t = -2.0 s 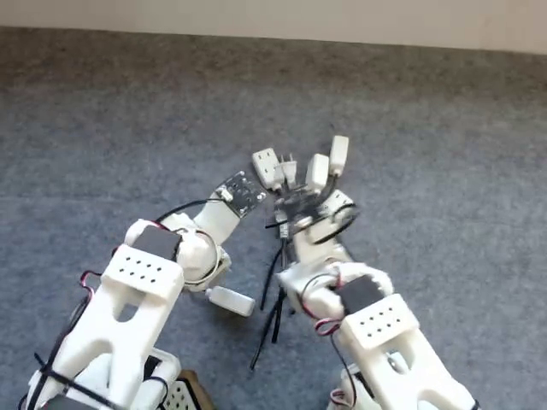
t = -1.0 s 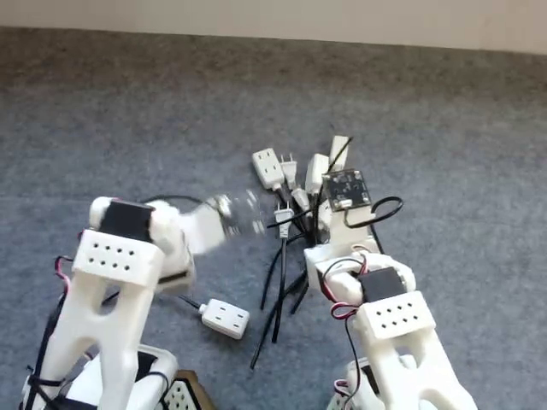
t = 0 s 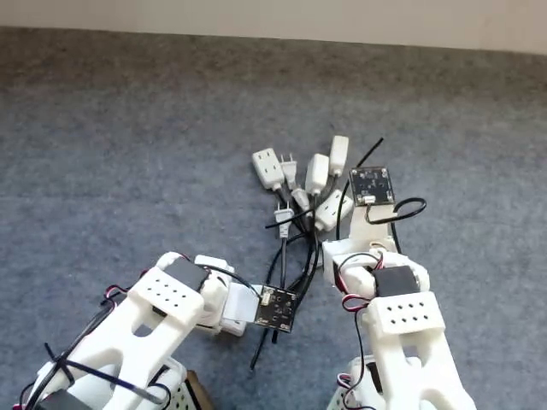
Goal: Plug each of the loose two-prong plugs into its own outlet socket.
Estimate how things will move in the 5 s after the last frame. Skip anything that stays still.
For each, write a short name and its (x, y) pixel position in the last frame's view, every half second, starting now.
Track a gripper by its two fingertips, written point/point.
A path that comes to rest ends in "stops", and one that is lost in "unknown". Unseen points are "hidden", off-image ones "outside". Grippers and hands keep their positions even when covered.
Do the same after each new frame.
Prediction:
white outlet socket with black cord: (222, 318) (207, 254) (208, 258) stops
white two-prong plug with black cord: (340, 255) (340, 255) (329, 251) (317, 246) (291, 190) (267, 187) (250, 201) (253, 213) (251, 220) (244, 224) (236, 230)
left gripper: (224, 304)/(215, 331) (208, 242)/(206, 267) (185, 231)/(193, 255) (162, 220)/(179, 243) (155, 207)/(201, 231) (174, 206)/(236, 236) (198, 210)/(253, 244) (195, 209)/(244, 240) (149, 205)/(202, 216) (88, 198)/(152, 186) outside
right gripper: (339, 255)/(354, 252) (339, 255)/(354, 252) (328, 251)/(342, 247) (316, 247)/(331, 242) (291, 192)/(305, 187) (266, 189)/(281, 183) (249, 203)/(264, 196) (251, 215)/(265, 208) (248, 223)/(262, 216) (241, 228)/(255, 221) (232, 233)/(246, 227)

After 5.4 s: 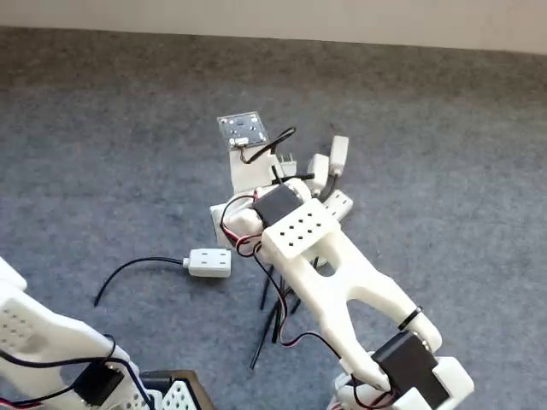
white two-prong plug with black cord: (229, 236) (222, 250) (221, 255) (220, 255) (231, 237) (252, 202) (252, 215) (246, 231) (244, 240) (246, 241) (254, 240)
left gripper: outside outside outside outside outside (115, 186)/(193, 202) (163, 208)/(234, 248) (182, 216)/(252, 265) (178, 213)/(249, 259) (178, 213)/(249, 260) (134, 206)/(215, 229)
right gripper: (225, 238)/(238, 232) (218, 251)/(232, 245) (216, 256)/(230, 250) (215, 256)/(228, 250) (227, 239)/(240, 233) (249, 204)/(263, 198) (250, 217)/(264, 210) (245, 234)/(258, 226) (244, 243)/(256, 234) (244, 245)/(257, 236) (251, 243)/(264, 235)

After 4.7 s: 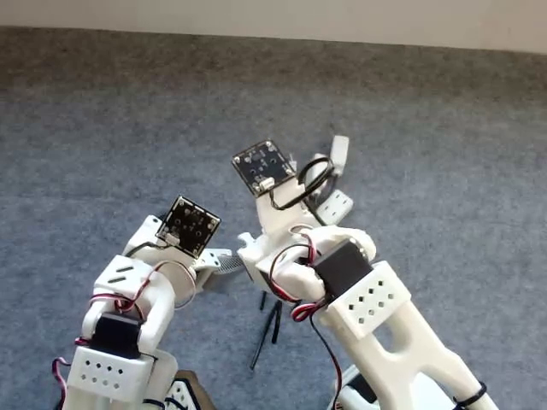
white two-prong plug with black cord: (246, 242) (258, 239) (245, 237) (232, 234) (227, 245) (226, 255) (229, 249) (227, 254) (225, 253) stops
left gripper: (179, 214)/(250, 261) (111, 202)/(198, 214) outside outside outside outside outside outside outside outside outside
right gripper: (244, 245)/(257, 237) (254, 242)/(268, 235) (240, 239)/(254, 233) (227, 236)/(240, 230) (222, 246)/(236, 240) (220, 255)/(234, 250) (224, 249)/(238, 244) (221, 255)/(235, 249) (219, 254)/(233, 249) stops

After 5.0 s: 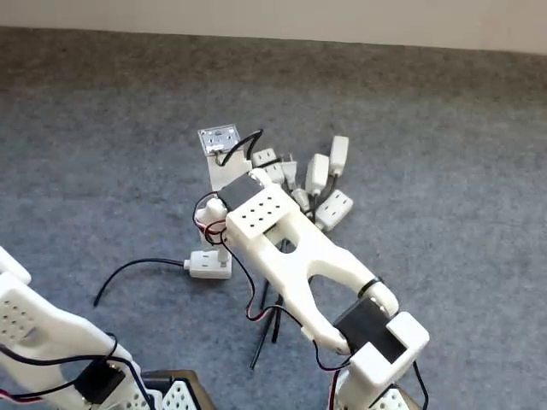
white outlet socket with black cord: (209, 264) (211, 264) (213, 264) (214, 262) (213, 250) (213, 248) hidden hidden hidden (32, 177) (34, 179)
white two-prong plug with black cord: (222, 253) (224, 252) (226, 250) (228, 246) (225, 228) (222, 222) hidden hidden hidden hidden hidden
left gripper: outside outside outside (78, 179)/(144, 195) (170, 222)/(195, 262) (199, 233)/(209, 266) (185, 214)/(194, 238) (151, 181)/(167, 199) (28, 156)/(52, 161) (14, 173)/(39, 173) (10, 161)/(57, 154)
right gripper: (215, 252)/(230, 247) (229, 238)/(250, 229) (243, 225)/(271, 212) (273, 219)/(305, 206) (366, 246)/(396, 245) (381, 268)/(403, 268) (378, 278)/(397, 277) stops

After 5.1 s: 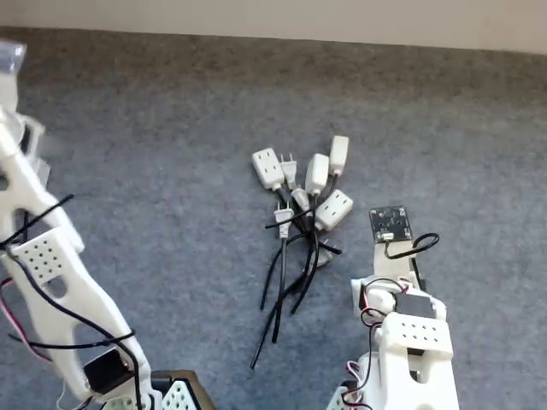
white outlet socket with black cord: (268, 169) (268, 169) (268, 169) (268, 170) (264, 169) (249, 183) (224, 232) (199, 281) (185, 309) (186, 305) (186, 303)
white two-prong plug with black cord: (284, 220) (284, 220) (284, 220) (284, 220) (273, 220) (254, 219) (246, 221) (237, 223) (232, 225) stops
left gripper: (9, 156)/(62, 149) (110, 161)/(158, 160) (211, 166)/(255, 172) (253, 170)/(288, 176) (251, 167)/(278, 173) (237, 180)/(260, 190) (214, 225)/(230, 242) (191, 270)/(199, 294) (171, 288)/(177, 316) (154, 263)/(165, 295) (114, 218)/(150, 243)
right gripper: (378, 280)/(396, 279) (384, 279)/(402, 280) (391, 279)/(409, 280) (393, 278)/(411, 280) (393, 278)/(411, 280) (393, 278)/(411, 280) (394, 277)/(412, 279) (394, 276)/(412, 277) (393, 275)/(411, 276) (390, 274)/(409, 276) (369, 267)/(391, 265)

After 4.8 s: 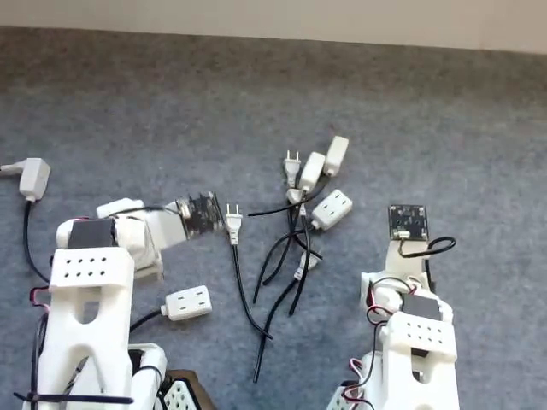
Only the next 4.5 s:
white two-prong plug with black cord: (232, 225) (232, 225) (232, 225) (232, 225) (232, 225) (236, 224) (244, 225) (245, 235) (257, 247) (264, 242)
left gripper: (144, 249)/(158, 282) (78, 217)/(120, 237) (21, 225)/(65, 237) (0, 202)/(49, 205) (0, 192)/(39, 192) (0, 193)/(40, 194) (1, 194)/(47, 196) (10, 186)/(69, 189) (50, 161)/(114, 161) (154, 154)/(220, 161)
right gripper: (389, 274)/(408, 275) (322, 257)/(345, 250) (240, 241)/(264, 226) (229, 236)/(253, 223) (225, 236)/(246, 227) (230, 233)/(245, 227) (238, 233)/(252, 227) (241, 243)/(254, 233) (254, 254)/(265, 242) (261, 249)/(272, 238)

